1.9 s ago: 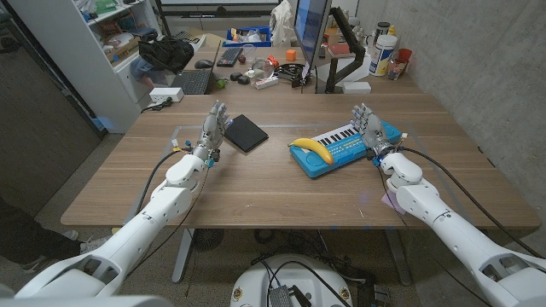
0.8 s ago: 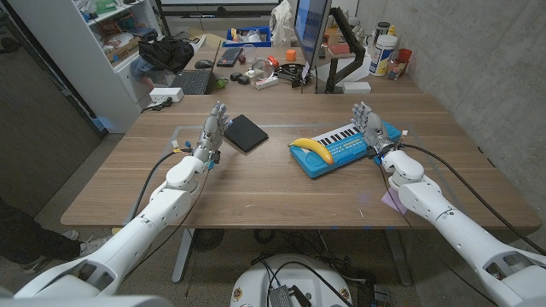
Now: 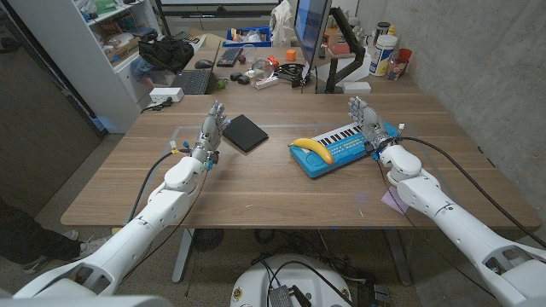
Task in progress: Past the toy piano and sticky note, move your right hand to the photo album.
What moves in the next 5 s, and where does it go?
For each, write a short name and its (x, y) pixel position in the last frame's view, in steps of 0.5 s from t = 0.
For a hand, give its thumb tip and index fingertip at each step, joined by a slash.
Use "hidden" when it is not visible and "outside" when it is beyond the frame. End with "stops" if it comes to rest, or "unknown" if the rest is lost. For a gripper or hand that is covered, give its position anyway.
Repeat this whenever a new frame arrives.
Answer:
left robot hand: (212, 108)/(217, 101) (211, 107)/(214, 101) (209, 108)/(213, 101) (208, 109)/(211, 102) (207, 109)/(210, 102) (206, 109)/(210, 102) stops
right robot hand: (363, 101)/(357, 96) (357, 96)/(352, 91) (352, 90)/(346, 86) (346, 86)/(341, 82) (341, 82)/(336, 79) (336, 79)/(331, 75) (331, 75)/(326, 73) (324, 72)/(320, 70) (318, 70)/(313, 68) (310, 68)/(306, 66) (301, 67)/(297, 65)

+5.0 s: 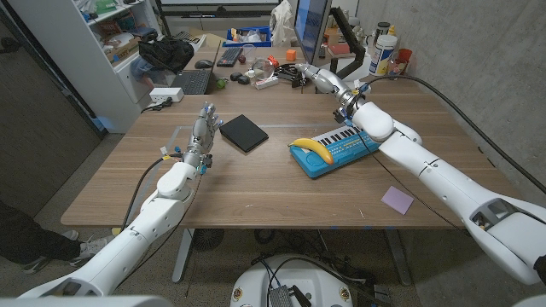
right robot hand: (301, 67)/(297, 65) (293, 67)/(288, 65) (285, 68)/(282, 64) (278, 70)/(276, 65) (270, 73)/(268, 67) (264, 77)/(262, 71) (260, 82)/(258, 76) (257, 85)/(256, 79) (254, 89)/(256, 82) (251, 93)/(253, 85) (247, 97)/(250, 90)

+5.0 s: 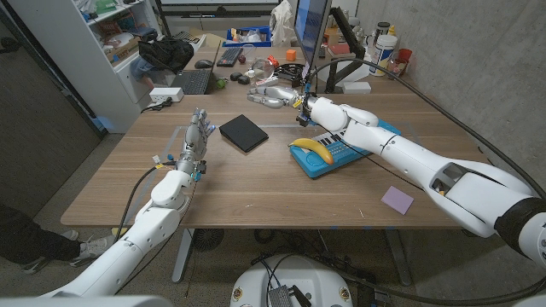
right robot hand: (247, 97)/(250, 90) (245, 101)/(247, 95) (242, 105)/(243, 98) (240, 109)/(241, 101) (237, 112)/(239, 104) (234, 114)/(236, 106) (232, 116)/(234, 108) (230, 118)/(232, 110) (229, 120)/(231, 111) (227, 122)/(230, 113) (226, 123)/(229, 114)

